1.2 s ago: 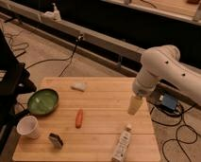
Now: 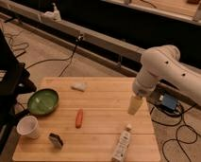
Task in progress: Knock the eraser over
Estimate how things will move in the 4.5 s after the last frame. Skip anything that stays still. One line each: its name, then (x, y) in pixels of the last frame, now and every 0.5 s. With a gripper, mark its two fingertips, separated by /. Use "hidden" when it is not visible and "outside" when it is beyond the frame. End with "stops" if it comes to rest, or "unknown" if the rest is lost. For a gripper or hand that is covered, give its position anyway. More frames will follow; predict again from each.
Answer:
gray and black eraser: (56, 141) (56, 141) (56, 141) (56, 141) (56, 141) (56, 141) (56, 141) (56, 141) (55, 140) (53, 133)
robot's right gripper: (131, 114)/(135, 93) (131, 112)/(134, 94) (132, 106)/(133, 100) (122, 105)/(122, 104) (103, 120)/(103, 118) (104, 120)/(104, 119) (92, 130)/(92, 129) (71, 150)/(71, 148) (57, 152)/(57, 151) (55, 130)/(55, 129)

